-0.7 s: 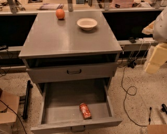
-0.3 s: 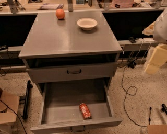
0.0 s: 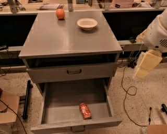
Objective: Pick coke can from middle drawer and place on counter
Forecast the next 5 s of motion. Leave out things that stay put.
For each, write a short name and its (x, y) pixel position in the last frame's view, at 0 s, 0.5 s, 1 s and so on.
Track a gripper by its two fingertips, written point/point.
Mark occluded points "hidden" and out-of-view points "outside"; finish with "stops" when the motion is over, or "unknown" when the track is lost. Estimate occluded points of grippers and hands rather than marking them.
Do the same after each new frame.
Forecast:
robot gripper with yellow fingers: (136, 79)/(137, 39) (126, 82)/(131, 45) (109, 89)/(117, 58) (93, 96)/(103, 71) (91, 98)/(101, 73) (84, 98)/(95, 78) (78, 101)/(91, 85) (74, 106)/(88, 94) (72, 111)/(88, 102) (75, 115)/(92, 108) (79, 118)/(93, 112)

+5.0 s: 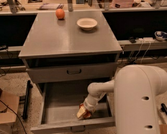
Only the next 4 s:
red coke can: (85, 111) (80, 112) (80, 109) (82, 103) (92, 87) (103, 66) (102, 46) (95, 30) (85, 26)
robot gripper with yellow fingers: (79, 118)/(93, 112) (76, 117)/(86, 113) (77, 113)/(84, 109) (79, 108)/(85, 102) (90, 94)/(95, 86) (102, 74)/(106, 65) (101, 54)/(105, 44) (95, 38)/(98, 29) (86, 33)/(89, 25)

